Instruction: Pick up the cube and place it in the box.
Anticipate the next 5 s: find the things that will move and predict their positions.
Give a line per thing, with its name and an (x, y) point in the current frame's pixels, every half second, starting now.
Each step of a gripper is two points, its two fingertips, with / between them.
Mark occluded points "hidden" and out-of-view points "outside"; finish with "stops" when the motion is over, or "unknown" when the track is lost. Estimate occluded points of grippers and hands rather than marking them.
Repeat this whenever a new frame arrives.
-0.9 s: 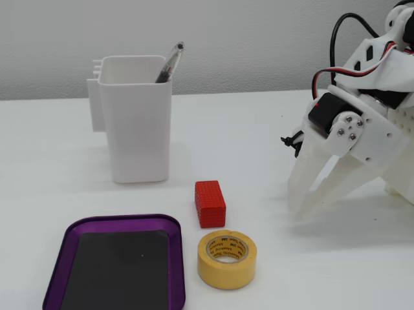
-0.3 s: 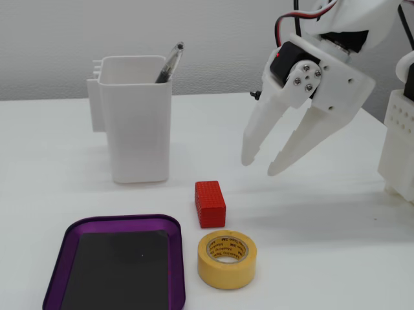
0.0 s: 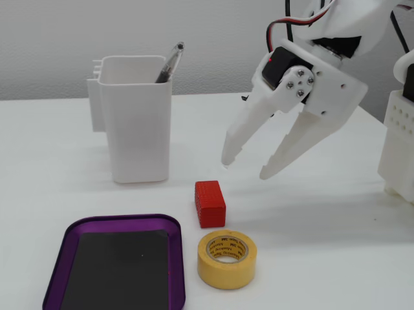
red block: (210, 204) (210, 204) (210, 204) (219, 203) (227, 202) (236, 201) (205, 187) (149, 213) (142, 248) (136, 236) (131, 237)
gripper: (264, 143)/(247, 137) (252, 160)/(229, 156) (233, 174)/(210, 173) (229, 156)/(208, 155) (233, 159)/(219, 158) (241, 163)/(234, 163) (221, 140)/(214, 137) (164, 173)/(155, 171) (166, 197)/(158, 197) (168, 190)/(150, 189) (143, 121)/(115, 115)

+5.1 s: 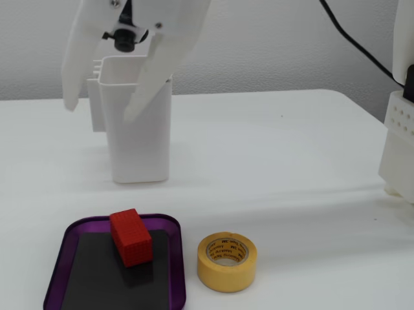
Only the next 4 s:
gripper: (149, 102)/(121, 96) (181, 29)/(151, 14) (248, 65)/(226, 52) (273, 137)/(257, 127) (286, 175)/(272, 168) (304, 186)/(298, 184) (309, 187)/(308, 187) stops

